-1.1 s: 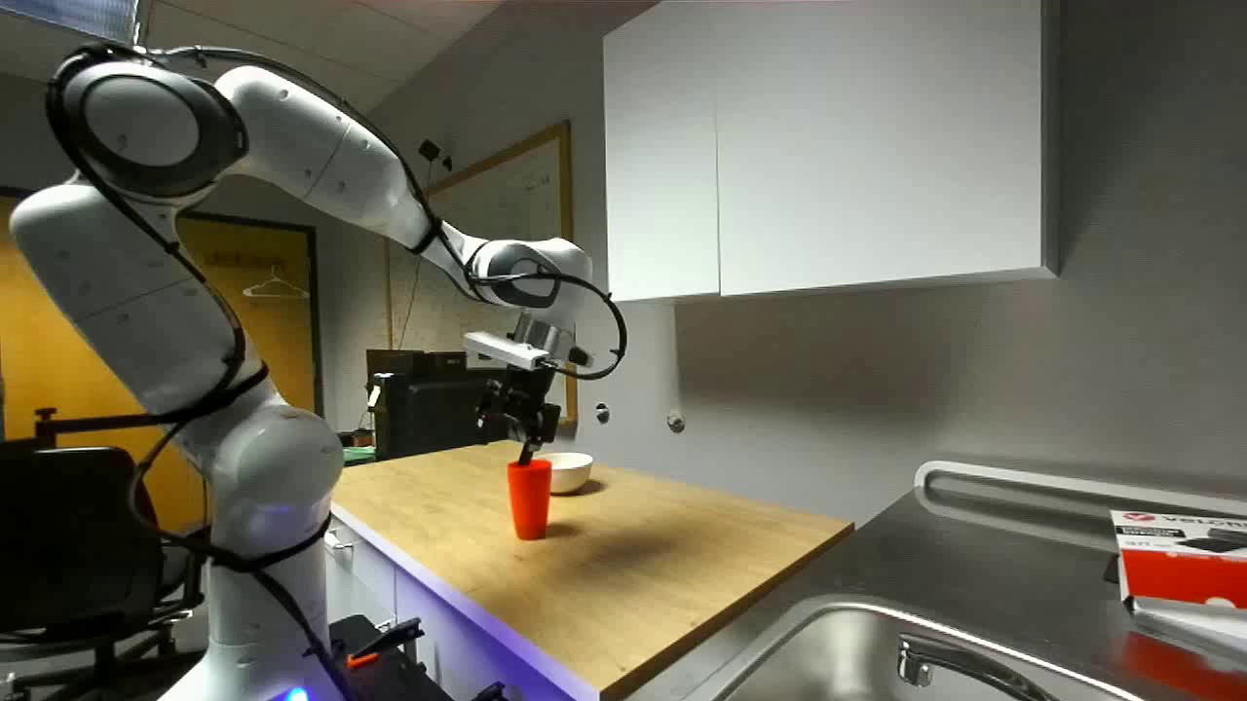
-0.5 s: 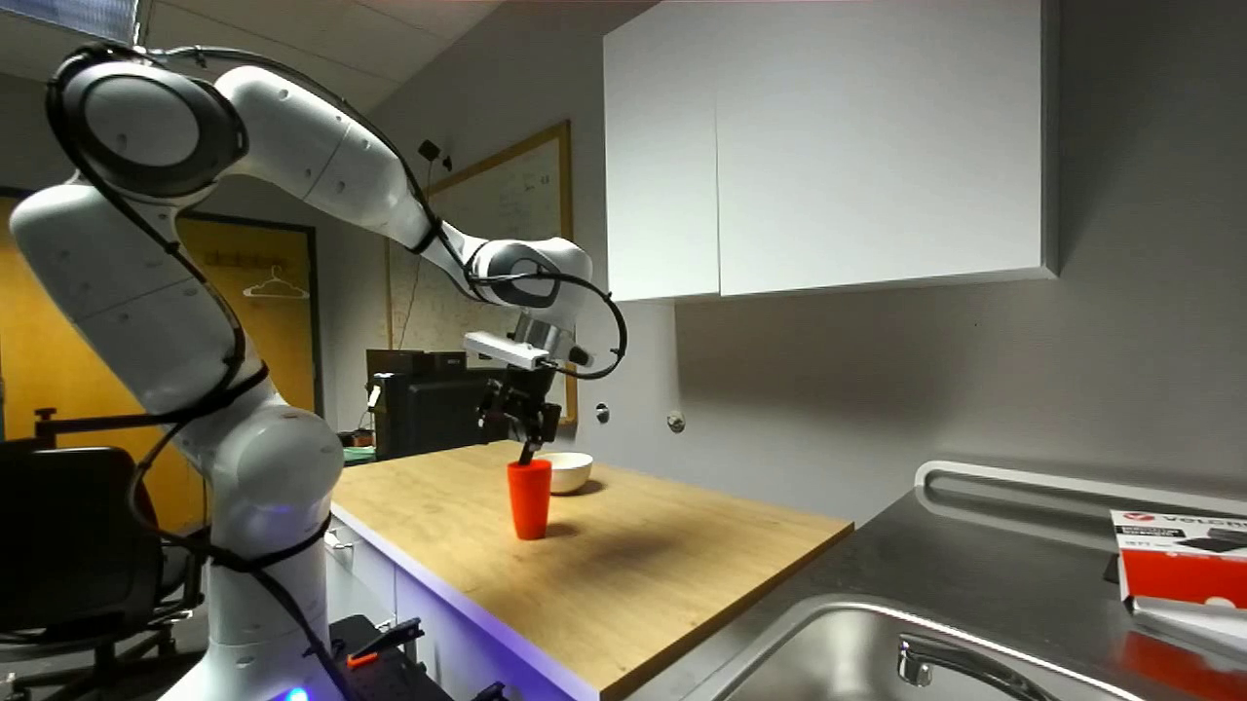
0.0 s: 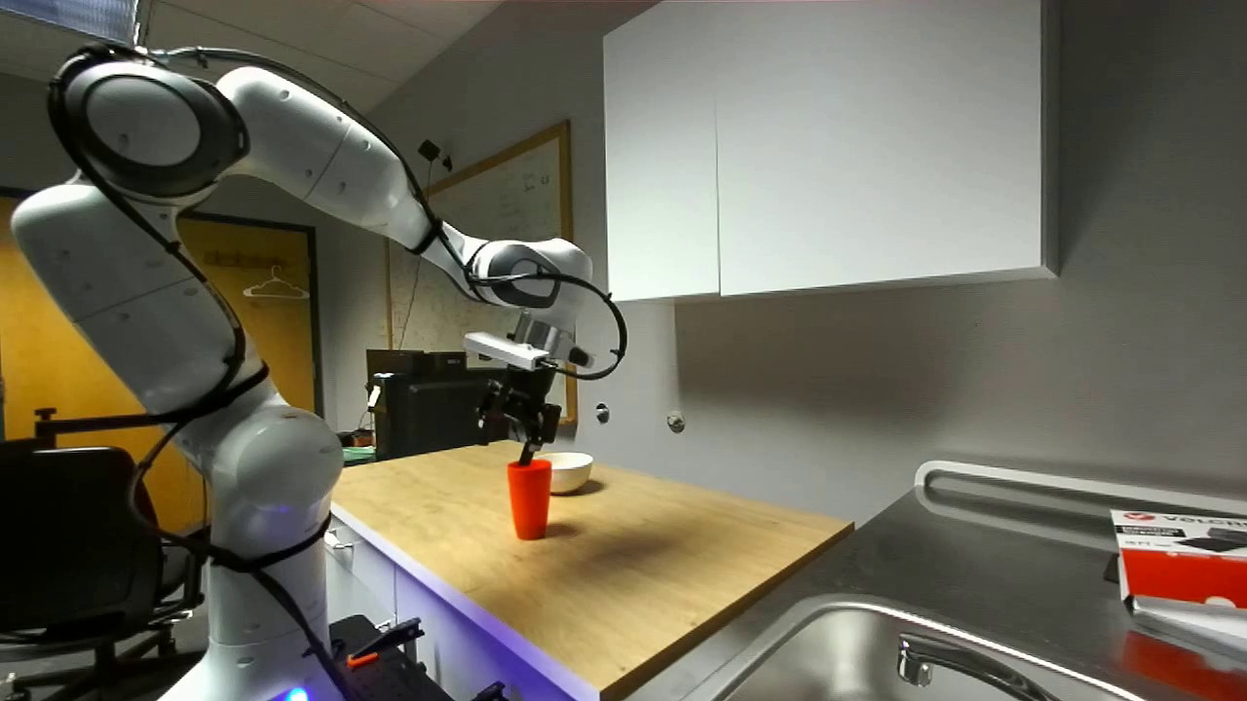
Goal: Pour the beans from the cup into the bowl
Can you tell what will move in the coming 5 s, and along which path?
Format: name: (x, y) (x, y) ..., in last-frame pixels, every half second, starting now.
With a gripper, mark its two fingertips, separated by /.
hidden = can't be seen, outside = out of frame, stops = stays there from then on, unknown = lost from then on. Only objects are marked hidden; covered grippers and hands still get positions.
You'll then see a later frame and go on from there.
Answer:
red plastic cup: (530, 498) (530, 498) (530, 498) (533, 498) (536, 498) (540, 498) (547, 492) (554, 461) (561, 416) (572, 413) (575, 430)
gripper: (524, 464)/(484, 446) (534, 465)/(497, 449) (550, 472)/(519, 458) (561, 488)/(534, 474) (557, 502)/(543, 493) (551, 500)/(550, 499) (555, 497)/(554, 497) (566, 456)/(565, 455) (569, 403)/(569, 403) (579, 400)/(578, 401) (579, 417)/(579, 418)

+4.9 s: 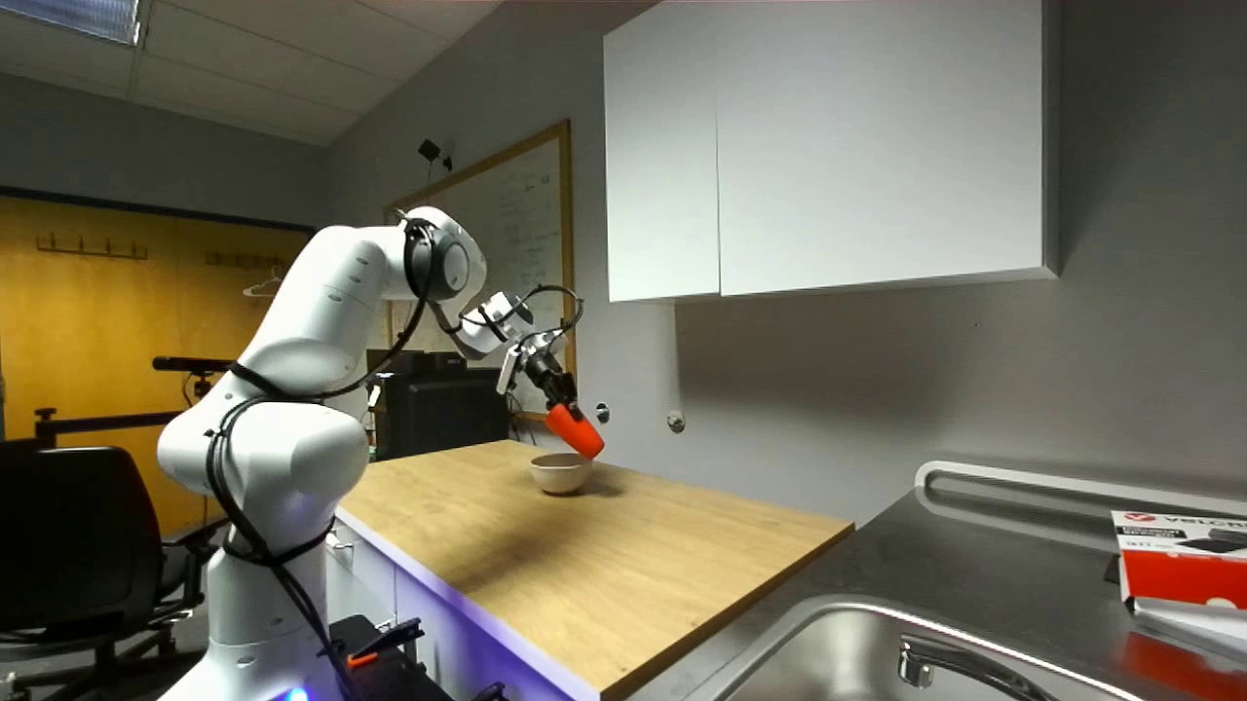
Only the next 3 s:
red plastic cup: (575, 430) (577, 429) (578, 425) (581, 417) (584, 409) (582, 398) (580, 388)
gripper: (579, 416)/(579, 417) (579, 412)/(579, 413) (577, 407)/(577, 408) (578, 404)/(578, 406) (577, 393)/(578, 394) (573, 381)/(574, 383) (569, 369)/(570, 371)

